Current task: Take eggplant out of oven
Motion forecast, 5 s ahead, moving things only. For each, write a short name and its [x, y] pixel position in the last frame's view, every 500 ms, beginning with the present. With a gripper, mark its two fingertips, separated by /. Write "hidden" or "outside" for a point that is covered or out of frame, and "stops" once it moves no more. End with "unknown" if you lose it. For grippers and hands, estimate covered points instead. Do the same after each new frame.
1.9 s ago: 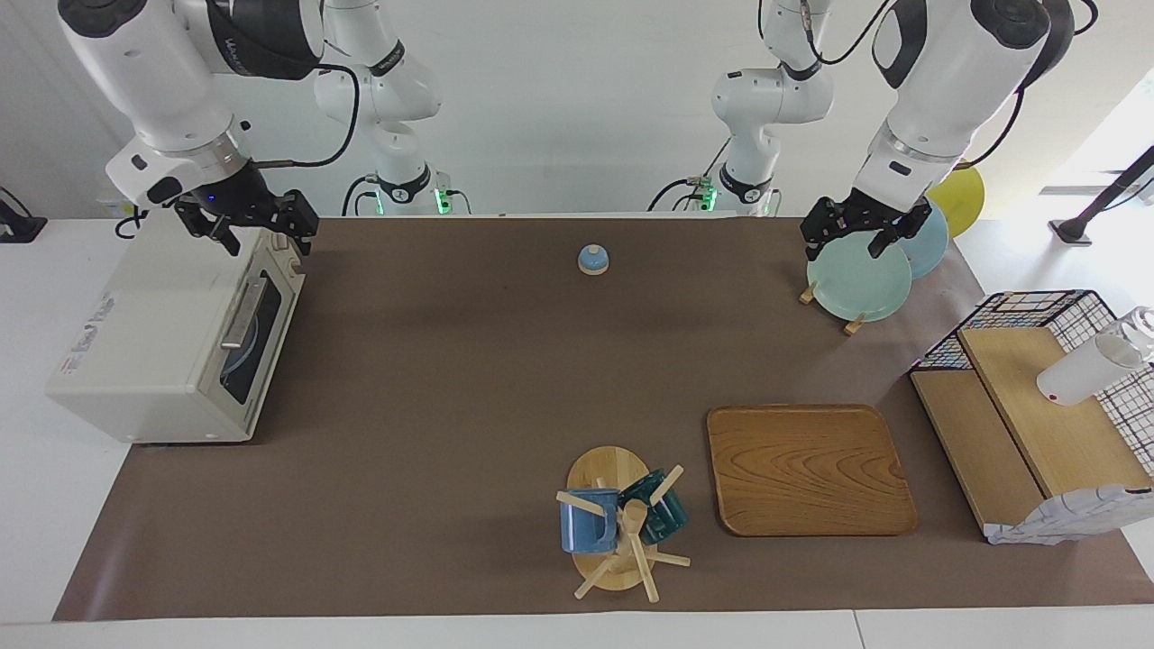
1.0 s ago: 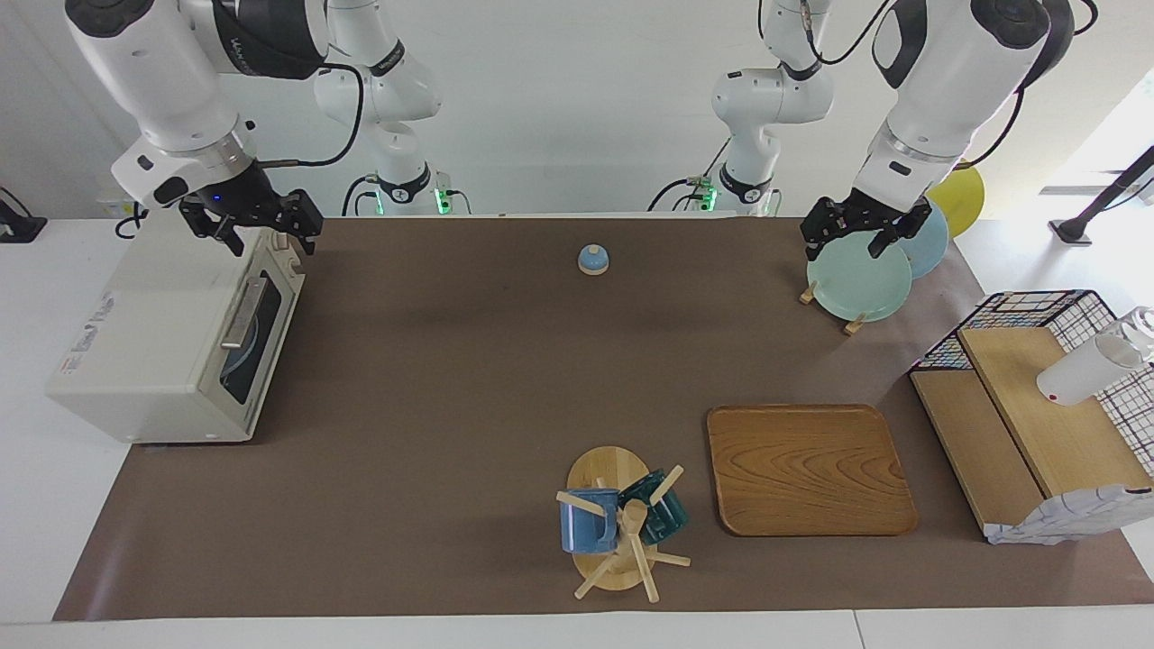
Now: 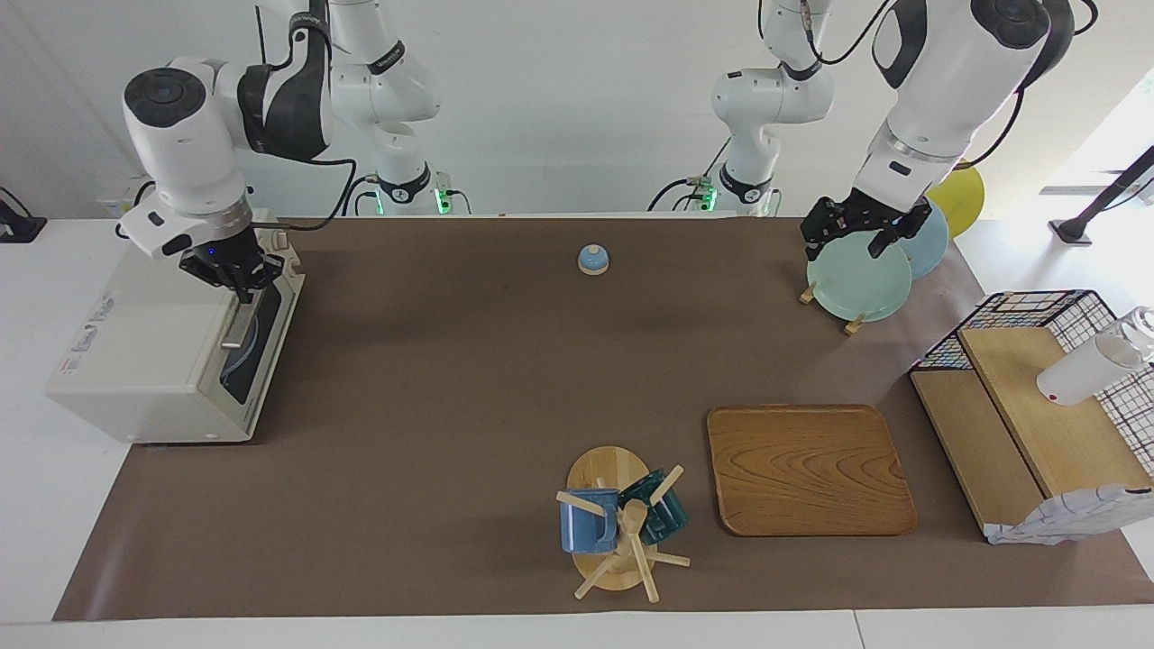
toaster oven door: [254, 341] [254, 341] [257, 341] [273, 342] [307, 353] [314, 363] stops
dark purple eggplant: hidden hidden hidden hidden [237, 339] [248, 339] [252, 341] [252, 341] [252, 341] [254, 343] [252, 358]
robot's right gripper: [246, 298]/[246, 298] [242, 301]/[243, 301] [253, 309]/[254, 309] [304, 324]/[305, 324] [353, 355]/[354, 355] [366, 372]/[367, 372] [385, 372]/[393, 372] [348, 334]/[368, 337] [303, 335]/[326, 337] [300, 346]/[322, 347] [303, 347]/[306, 347]

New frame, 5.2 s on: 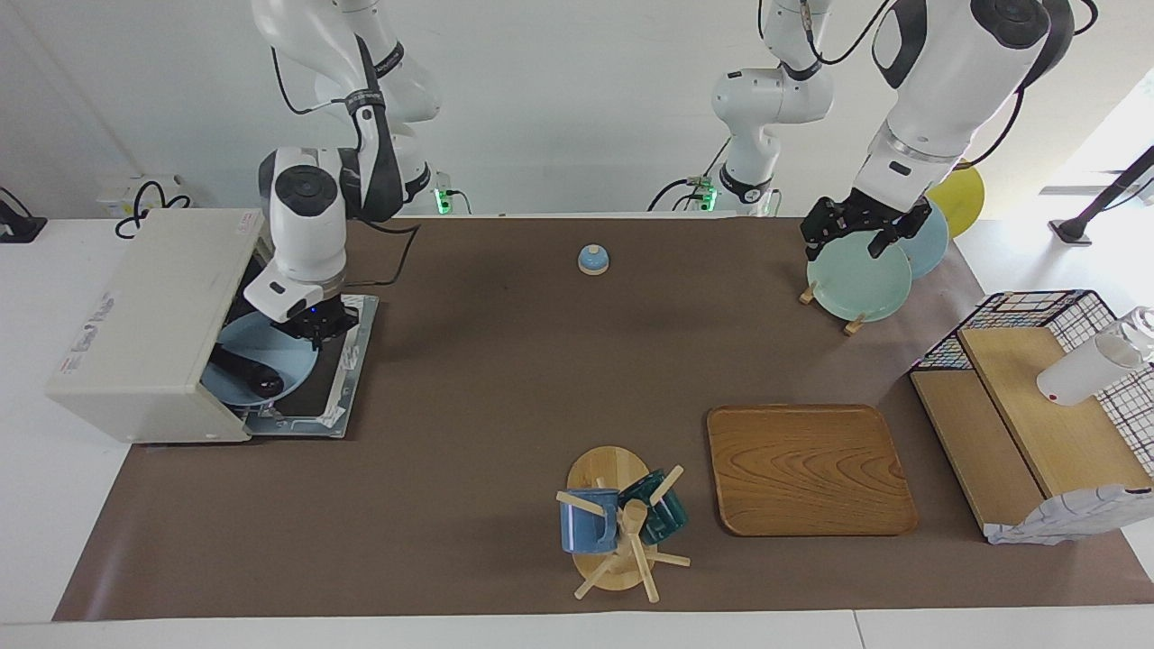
toaster oven door: [314, 364] [314, 364] [314, 364] [314, 364] [314, 364] [314, 364] [314, 364] [313, 364] [293, 352] [273, 341] [258, 341]
light blue plate: [263, 357] [391, 344] [535, 348] [570, 350] stops
dark purple eggplant: [247, 371] [378, 356] [524, 353] [556, 353] stops
robot's left gripper: [814, 257]/[873, 254] [814, 257]/[873, 254] [814, 257]/[873, 254] [814, 257]/[873, 254] [814, 257]/[873, 254] [814, 257]/[873, 254] [814, 257]/[873, 254] [797, 256]/[856, 254] [681, 277]/[735, 273] [593, 326]/[643, 321] [551, 359]/[598, 354]
robot's right gripper: [315, 347]/[316, 347] [458, 333]/[459, 333] [592, 345]/[593, 345] [614, 350]/[617, 351] [594, 350]/[608, 352] [496, 366]/[496, 367] [405, 384]/[406, 385] [377, 384]/[377, 384] [360, 375]/[361, 375] [291, 333]/[291, 333] [255, 304]/[256, 304]

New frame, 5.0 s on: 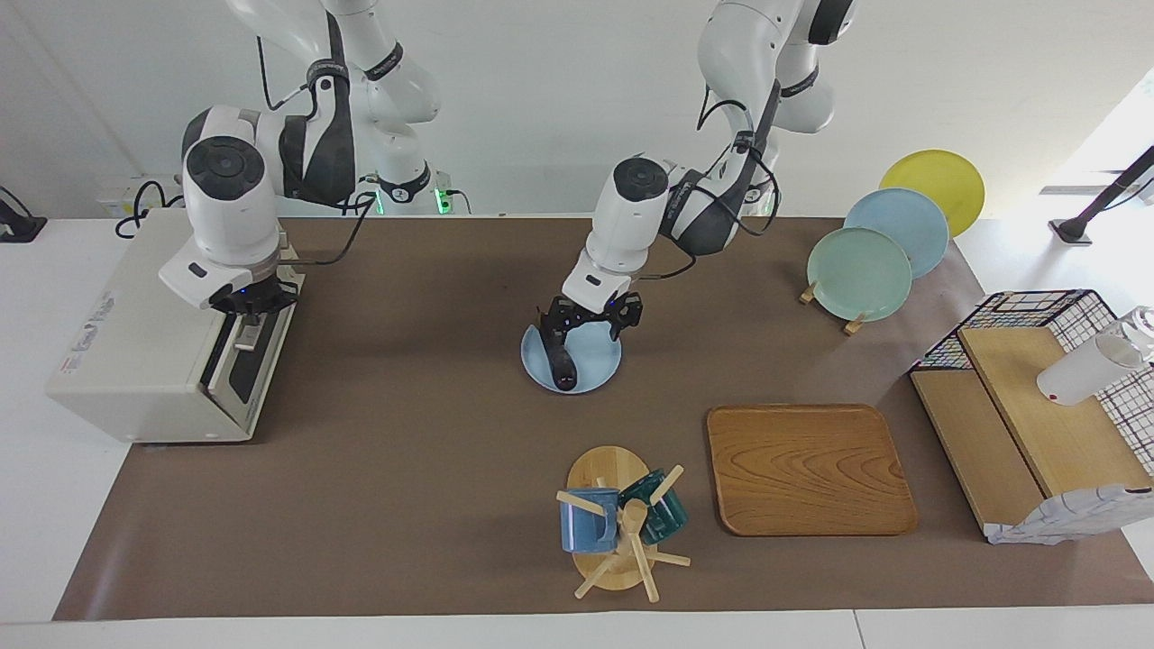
dark purple eggplant: [557, 353] [557, 353] [557, 353] [560, 355] [570, 355] [620, 358] [805, 442] [826, 470] stops
robot's left gripper: [552, 357]/[599, 353] [540, 368]/[585, 364] [541, 369]/[580, 365] [551, 371]/[570, 369] [572, 369]/[592, 366] [684, 390]/[705, 386] [808, 450]/[830, 448] [824, 480]/[846, 479] [815, 466]/[868, 465] [847, 376]/[907, 374] [862, 265]/[924, 261]
robot's right gripper: [254, 308]/[255, 308] [267, 262]/[272, 262] [261, 266]/[315, 263] [264, 266]/[330, 261] [256, 258]/[322, 255] [238, 257]/[304, 256] stops

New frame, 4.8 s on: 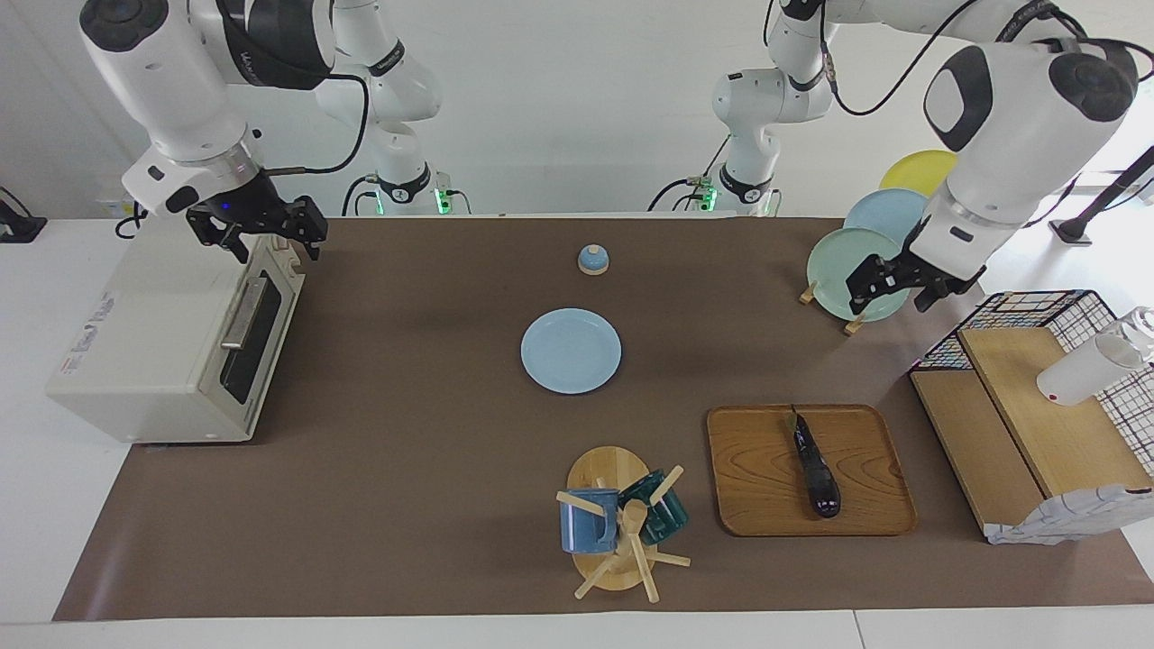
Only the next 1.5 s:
robot's left gripper: [862, 297]/[923, 293] [847, 247]/[905, 240] [834, 254]/[892, 247] [830, 255]/[887, 250]

